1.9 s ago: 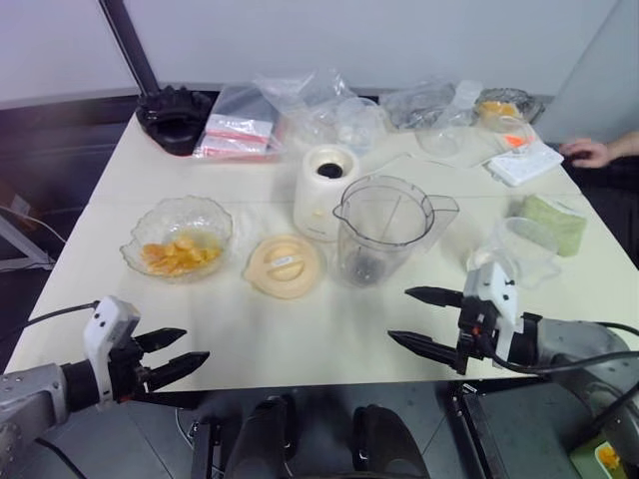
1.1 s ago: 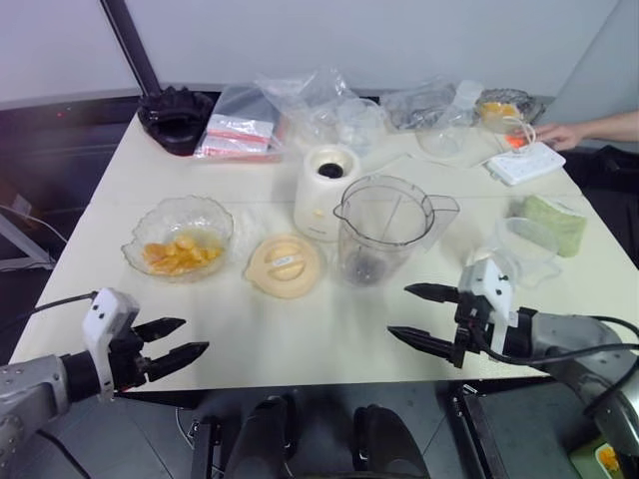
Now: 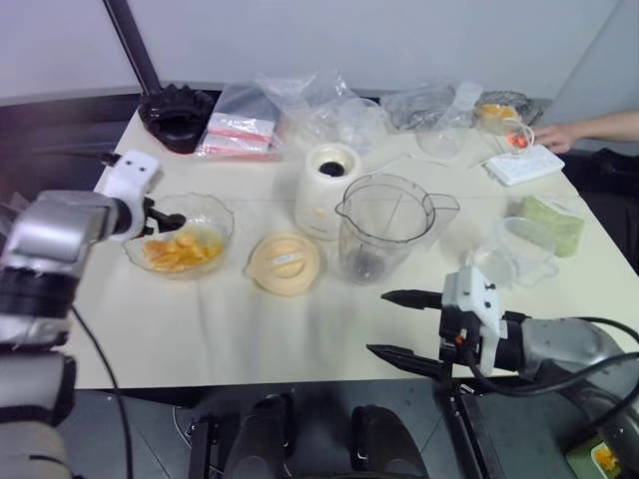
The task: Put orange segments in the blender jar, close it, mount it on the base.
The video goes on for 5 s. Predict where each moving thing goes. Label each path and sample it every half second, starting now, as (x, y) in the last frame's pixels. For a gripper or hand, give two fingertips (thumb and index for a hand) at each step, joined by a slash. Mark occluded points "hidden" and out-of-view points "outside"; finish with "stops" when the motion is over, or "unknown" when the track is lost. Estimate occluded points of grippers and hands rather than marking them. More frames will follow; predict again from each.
clump of orange segments: (185, 253) (185, 253) (185, 253) (186, 251) (166, 232) (183, 195) (268, 112) (395, 190) (385, 249) (369, 259) (367, 258)
small bright orange item: (517, 141) (526, 139) (533, 136) (543, 134) hidden hidden hidden hidden hidden hidden hidden
left gripper: (181, 219)/(186, 221) (180, 221)/(187, 230) (188, 229)/(196, 240) (191, 242)/(201, 247) (170, 229)/(183, 234) (182, 186)/(184, 191) (263, 96)/(268, 103) (390, 167)/(394, 175) (411, 170)/(423, 199) (356, 136)/(379, 174) (315, 200)/(338, 242)
right gripper: (380, 296)/(365, 346) (383, 301)/(367, 349) (384, 290)/(368, 338) (384, 286)/(367, 333) (385, 287)/(367, 334) (390, 283)/(372, 329) (435, 250)/(410, 291) (454, 255)/(423, 293) (464, 261)/(429, 295) (548, 274)/(497, 282) (595, 265)/(548, 266)
human hand: (534, 143)/(521, 136) (537, 143)/(529, 135) (540, 141)/(533, 132) (547, 140)/(542, 131) outside outside outside outside outside outside outside

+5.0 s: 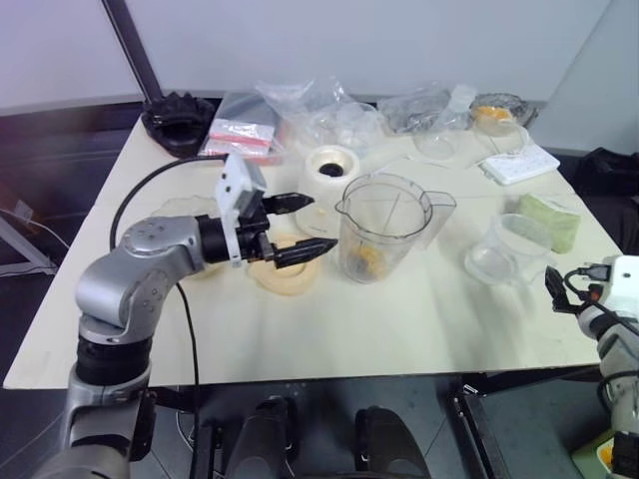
translucent measuring cup: (513, 253) (513, 253) (512, 248) (509, 243) (504, 159) (464, 127) (424, 146) (418, 155) (429, 126) (516, 111) (534, 189)
left gripper: (315, 200)/(338, 242) (301, 203)/(330, 238) (296, 204)/(327, 239) (292, 205)/(323, 239) (280, 199)/(308, 235) (274, 196)/(300, 232) (273, 195)/(299, 232) (274, 195)/(300, 232) (275, 195)/(301, 232) (284, 210)/(309, 247) (292, 223)/(316, 260)
right gripper: (595, 265)/(548, 266) (573, 263)/(528, 268) (556, 256)/(530, 259) (542, 250)/(532, 251) (546, 158)/(536, 162) (509, 109)/(502, 117) (452, 98)/(449, 105) (436, 93)/(434, 100) (455, 74)/(451, 81) (550, 122)/(541, 126) (566, 205)/(555, 207)

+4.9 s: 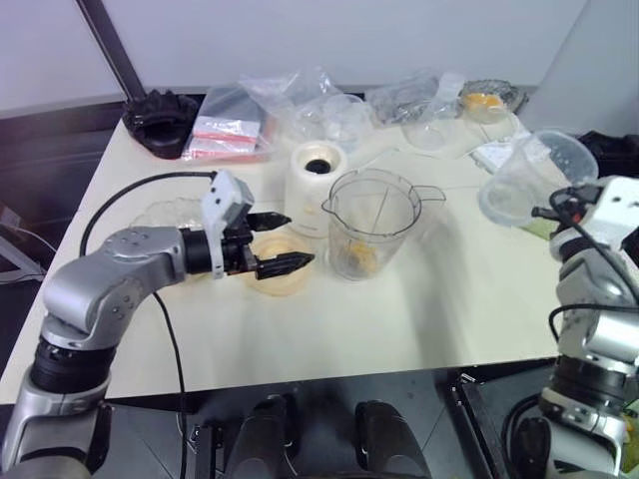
translucent measuring cup: (538, 180) (515, 225) (498, 257) (498, 257) (498, 256) (505, 260) stops
left gripper: (292, 220)/(316, 256) (293, 237)/(316, 273) (294, 237)/(318, 273) (292, 239)/(316, 275) (292, 238)/(316, 274) (267, 216)/(291, 249) (270, 219)/(289, 251) (283, 235)/(298, 265) (285, 243)/(295, 274) (285, 257)/(290, 272) (281, 245)/(285, 256)
right gripper: (571, 197)/(560, 199) (545, 239)/(535, 239) (525, 268)/(513, 267) (539, 282)/(508, 277) (549, 293)/(505, 285) (506, 280)/(464, 287) (459, 272)/(425, 292) (429, 269)/(402, 298) (436, 269)/(408, 300) (437, 269)/(408, 300) (445, 275)/(416, 302)

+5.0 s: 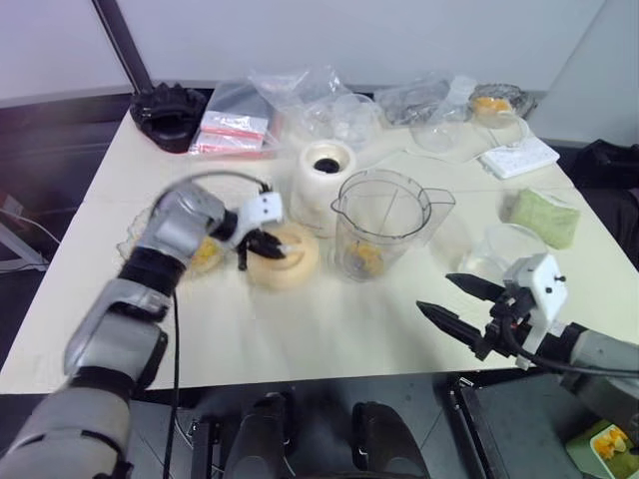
translucent measuring cup: (507, 261) (507, 261) (502, 257) (496, 254) stops
peach blender lid: (282, 254) (282, 167) (385, 133) (391, 168) (374, 171) (377, 189) (386, 194) (376, 191) (366, 196) (367, 201) (372, 201)
clear blender jar: (381, 229) (381, 229) (381, 229) (370, 223) stops
left gripper: (281, 245)/(285, 256) (281, 159)/(285, 171) (383, 124)/(386, 138) (390, 159)/(391, 173) (373, 162)/(374, 176) (378, 179)/(378, 193) (387, 185)/(387, 198) (378, 182)/(377, 195) (367, 187)/(366, 200) (367, 192)/(367, 205) (373, 190)/(375, 202)
right gripper: (445, 275)/(416, 302) (462, 237)/(427, 255) (454, 215)/(420, 230) (432, 207)/(398, 222) (422, 207)/(408, 215) stops

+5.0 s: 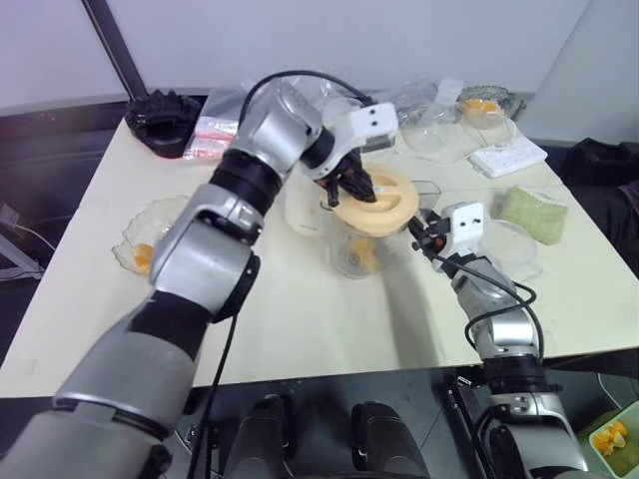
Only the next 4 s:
clump of orange segments: (361, 254) (361, 254) (361, 254) (369, 239) (357, 190) (329, 123) (318, 133) (320, 143) (323, 148)
peach blender lid: (372, 201) (372, 202) (368, 201) (373, 182) (365, 114) (345, 21) (328, 25) (326, 42) (322, 52)
clear blender jar: (366, 223) (366, 223) (366, 223) (374, 208) (364, 152) (338, 75) (325, 89) (325, 101) (324, 106)
left gripper: (373, 190)/(375, 202) (373, 192)/(376, 203) (385, 120)/(399, 145) (332, 85)/(353, 119) (267, 122)/(292, 151) (227, 168)/(255, 191) (208, 173)/(239, 191) stops
right gripper: (419, 209)/(408, 217) (419, 210)/(408, 218) (417, 209)/(407, 217) (423, 195)/(413, 200) (415, 142)/(405, 145) (394, 69)/(384, 71) (379, 78)/(369, 81) (378, 89)/(368, 92) (378, 93)/(368, 96)

